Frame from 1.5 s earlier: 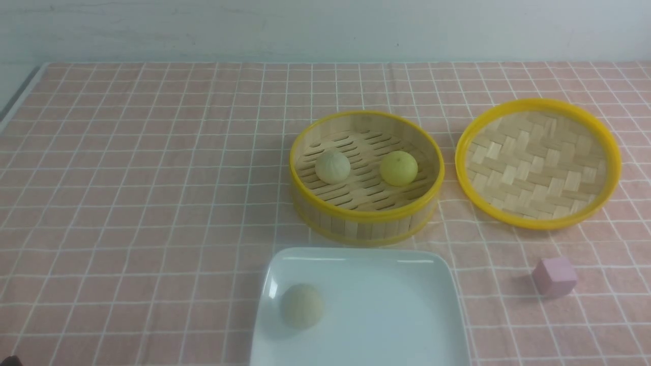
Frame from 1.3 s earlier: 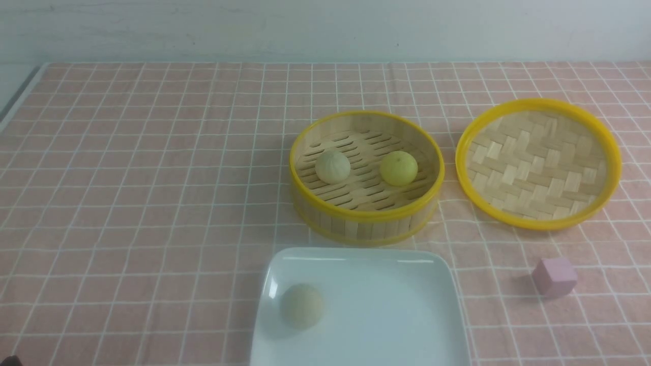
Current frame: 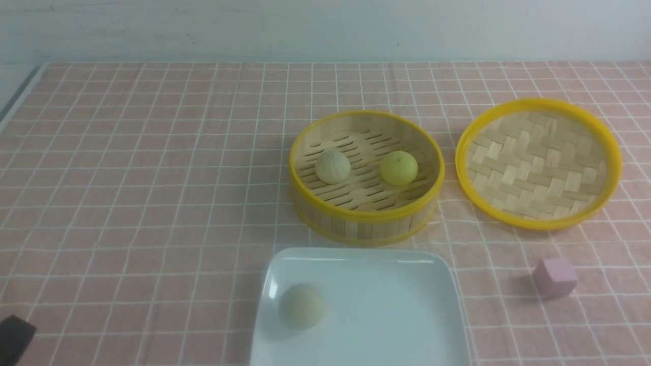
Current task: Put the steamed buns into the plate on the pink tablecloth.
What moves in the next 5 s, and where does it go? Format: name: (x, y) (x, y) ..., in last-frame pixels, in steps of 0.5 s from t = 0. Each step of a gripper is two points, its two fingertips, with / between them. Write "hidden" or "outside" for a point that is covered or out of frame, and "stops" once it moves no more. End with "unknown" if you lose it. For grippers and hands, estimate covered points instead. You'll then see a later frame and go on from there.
yellow steamed bun: (399, 168) (399, 168) (399, 168) (399, 168) (401, 171) (434, 197) (428, 307) stops
robot's left gripper: (19, 333)/(22, 329) outside outside outside outside outside/(92, 365) outside/(93, 360) (72, 362)/(93, 353) (153, 270)/(154, 270) (319, 188)/(324, 186) (323, 147)/(350, 141)
robot's right gripper: outside outside (412, 248)/(418, 247) (396, 156)/(422, 151) (400, 161)/(402, 161) (435, 176)/(437, 175) (415, 295)/(423, 291) (475, 245)/(487, 235) (617, 291)/(617, 291) (626, 298)/(627, 297) (622, 293)/(623, 292)

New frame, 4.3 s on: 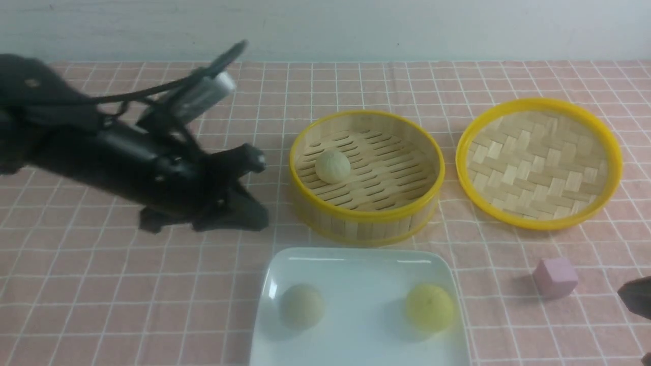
white steamed bun: (333, 167) (333, 167) (334, 168) (321, 112) (329, 160) (349, 248) (369, 294) (363, 295) stops
robot's left gripper: (260, 221)/(261, 221) (330, 163)/(353, 156) (319, 165)/(339, 163) (327, 129)/(329, 129) (288, 104)/(291, 105) (376, 250)/(379, 251) (364, 281)/(383, 287) (362, 272)/(388, 280) stops
robot's right gripper: (627, 297)/(627, 297) (625, 298)/(627, 297) (621, 293)/(624, 291) (621, 295)/(624, 292) (619, 295)/(624, 292) (618, 296)/(625, 291) (620, 305)/(628, 300) outside outside outside outside

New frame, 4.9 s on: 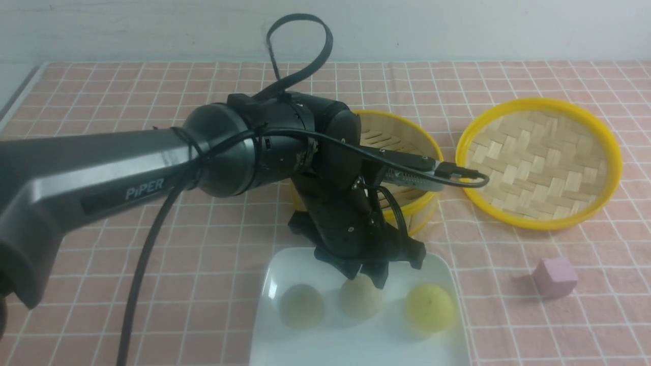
robot's left gripper: (360, 274)/(386, 282) (363, 275)/(383, 281) (366, 249)/(367, 250) (353, 197)/(353, 197) (148, 178)/(148, 178) (135, 265)/(135, 265) (152, 318)/(152, 318) (111, 305)/(113, 306) outside outside outside

